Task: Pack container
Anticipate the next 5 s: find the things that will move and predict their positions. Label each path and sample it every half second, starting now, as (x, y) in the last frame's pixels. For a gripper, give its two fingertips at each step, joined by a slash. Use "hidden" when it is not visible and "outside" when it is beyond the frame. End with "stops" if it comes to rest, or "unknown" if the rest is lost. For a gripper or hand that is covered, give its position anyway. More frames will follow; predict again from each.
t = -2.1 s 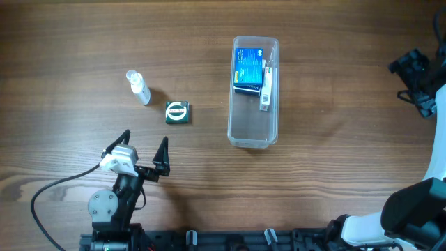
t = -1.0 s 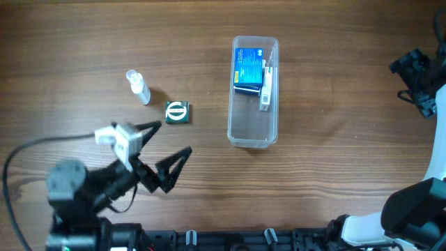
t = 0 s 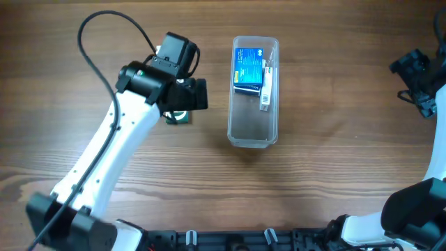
robot's left gripper: (162, 100)/(200, 98) (162, 115)/(195, 115) (167, 111)/(199, 109) (165, 112)/(197, 110) (166, 116)/(197, 114) (170, 116)/(200, 114) (174, 115)/(197, 114) (176, 116)/(195, 115) (188, 103)/(209, 103) (244, 112)/(267, 115) (248, 120)/(269, 121)

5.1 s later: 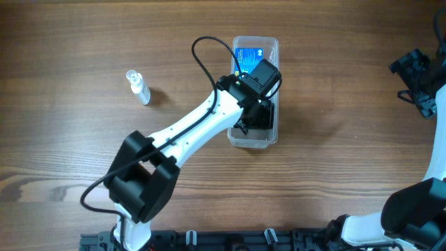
robot's left gripper: (247, 121)/(269, 123) (248, 127)/(271, 128) (244, 108)/(272, 109) (130, 78)/(169, 69) (113, 78)/(151, 71) (115, 85)/(149, 80) (126, 85)/(158, 81) (129, 84)/(155, 82) (132, 87)/(152, 85) (134, 87)/(149, 86) (136, 87)/(147, 86)

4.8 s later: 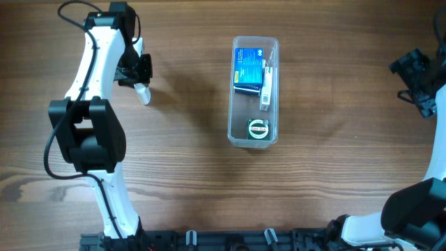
small white spray bottle: (141, 88) (148, 76) (169, 72) (233, 106) (244, 127) (249, 127) (250, 127) (250, 125) (251, 123) (252, 120) (252, 117)
robot's left gripper: (136, 87)/(147, 86) (142, 86)/(152, 85) (157, 62)/(168, 61) (231, 81)/(243, 83) (241, 84)/(255, 86) (215, 119)/(236, 121) (226, 143)/(233, 144) (234, 144)/(234, 144) (232, 135)/(232, 135) (236, 122)/(236, 122) (242, 109)/(244, 109)

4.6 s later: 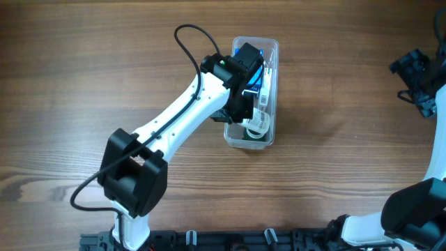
small white spray bottle: (252, 120) (252, 116) (251, 113) stops
robot's left gripper: (238, 120)/(238, 120) (243, 107)/(245, 107) (233, 102)/(261, 104) (197, 108)/(239, 113) (175, 136)/(218, 142) (204, 119)/(235, 143) (150, 129)/(184, 147) (136, 124)/(173, 141) (130, 130)/(166, 139) (119, 134)/(154, 133) (119, 134)/(153, 133)

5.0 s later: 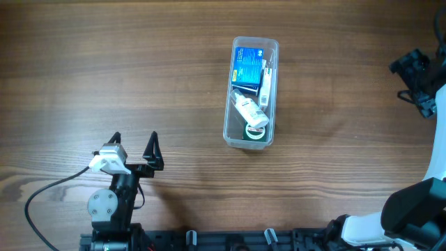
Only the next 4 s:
robot's right gripper: (398, 70)/(420, 101) (403, 59)/(427, 93) (404, 103)/(434, 132) (348, 124)/(382, 132) (319, 127)/(356, 122) (313, 131)/(349, 126) stops

